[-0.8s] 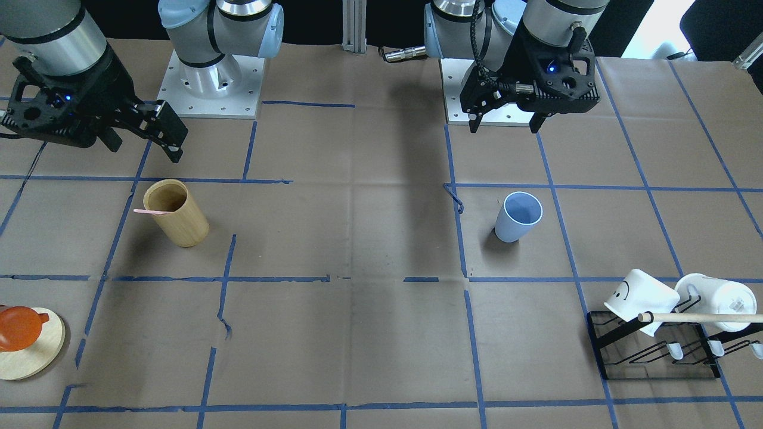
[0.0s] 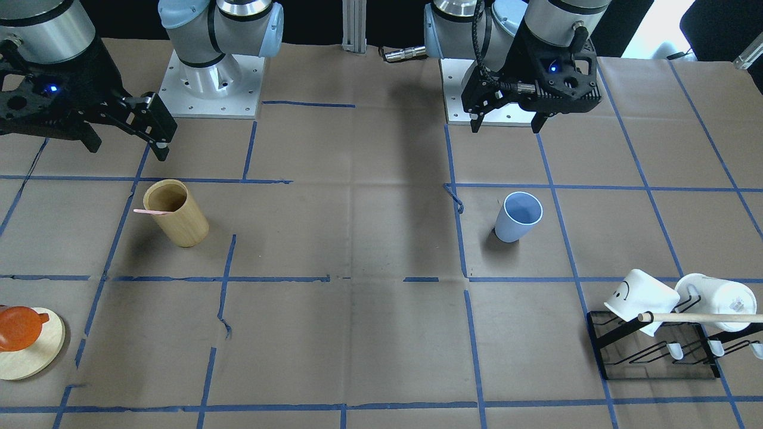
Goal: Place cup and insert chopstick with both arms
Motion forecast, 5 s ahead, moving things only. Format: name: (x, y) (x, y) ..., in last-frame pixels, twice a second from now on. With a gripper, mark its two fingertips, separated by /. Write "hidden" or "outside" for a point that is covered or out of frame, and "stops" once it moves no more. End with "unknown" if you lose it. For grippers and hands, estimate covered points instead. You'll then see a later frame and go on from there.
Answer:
light blue cup: (517, 217) (517, 217) (517, 217) (517, 217) (517, 217) (489, 224) (443, 235) (396, 246) (359, 254) (354, 256) (353, 256)
pink chopstick: (156, 213) (156, 213) (156, 213) (156, 213) (156, 213) (156, 213) (156, 213) (156, 213) (154, 211) (147, 200) (161, 193)
robot's left gripper: (531, 130)/(476, 129) (538, 132)/(483, 131) (549, 163)/(501, 161) (524, 208)/(486, 205) (511, 216)/(487, 215) (502, 218)/(500, 218) (465, 228)/(463, 229) (370, 241)/(368, 242) (341, 251)/(337, 251) (350, 249)/(328, 253) (384, 215)/(331, 222)
robot's right gripper: (163, 157)/(100, 148) (134, 158)/(70, 150) (125, 157)/(60, 149) (116, 193)/(48, 189) (132, 218)/(70, 217) (149, 214)/(91, 213) (156, 213)/(100, 212) (157, 214)/(119, 213) (145, 214)/(139, 214) (124, 204)/(120, 204) (81, 158)/(77, 158)

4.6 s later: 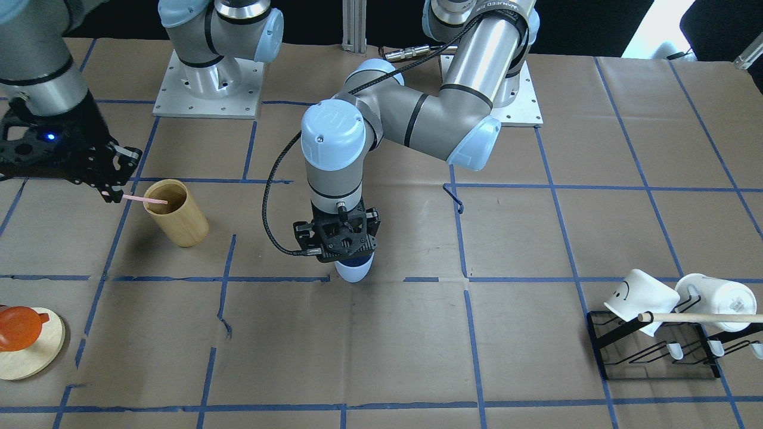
pink chopstick: (145, 199) (164, 192) (183, 186) hidden hidden hidden hidden hidden (353, 265) stops
robot's left gripper: (353, 247)/(325, 252) (395, 206)/(341, 212) (489, 155)/(429, 153) (528, 142)/(470, 136) (534, 142)/(477, 139) (543, 142)/(486, 142) stops
robot's right gripper: (117, 198)/(113, 198) (84, 155)/(79, 155) (139, 167)/(134, 166) (234, 223)/(229, 223) (338, 253)/(333, 252) (347, 264)/(343, 264) (347, 271)/(343, 271) (354, 273)/(334, 270) (337, 261)/(277, 253) (235, 197)/(170, 185) (200, 165)/(140, 151)

